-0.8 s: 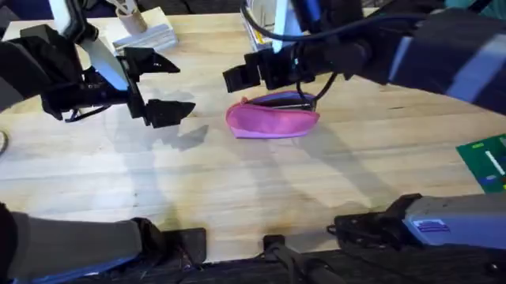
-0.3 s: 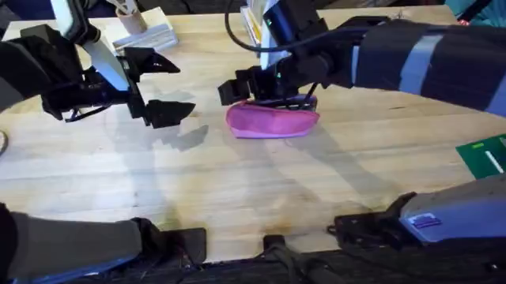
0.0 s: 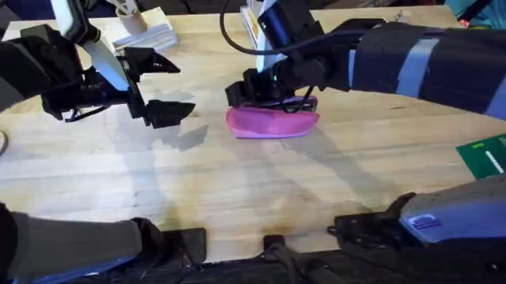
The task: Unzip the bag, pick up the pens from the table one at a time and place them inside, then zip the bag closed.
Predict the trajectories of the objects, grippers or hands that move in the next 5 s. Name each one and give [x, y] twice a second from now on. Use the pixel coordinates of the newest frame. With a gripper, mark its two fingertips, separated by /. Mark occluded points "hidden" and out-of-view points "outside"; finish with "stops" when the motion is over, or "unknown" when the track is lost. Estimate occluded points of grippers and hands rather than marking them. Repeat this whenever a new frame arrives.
robot's left gripper: [179, 69]/[194, 99] [179, 69]/[194, 99] [184, 74]/[198, 103] [225, 94]/[231, 122] [246, 96]/[248, 125] [247, 110]/[247, 110] [246, 110]/[246, 110] [248, 111]/[248, 111] [248, 111]/[248, 112] [247, 112]/[247, 112] [246, 100]/[248, 123]
robot's right gripper: [233, 101]/[247, 100] [239, 101]/[240, 101] [240, 89]/[240, 89] [241, 89]/[241, 89] [241, 89]/[241, 89] [249, 90]/[249, 90] [293, 87]/[293, 87] [325, 95]/[325, 95] [325, 103]/[325, 103] [328, 83]/[365, 85] [349, 78]/[391, 80]

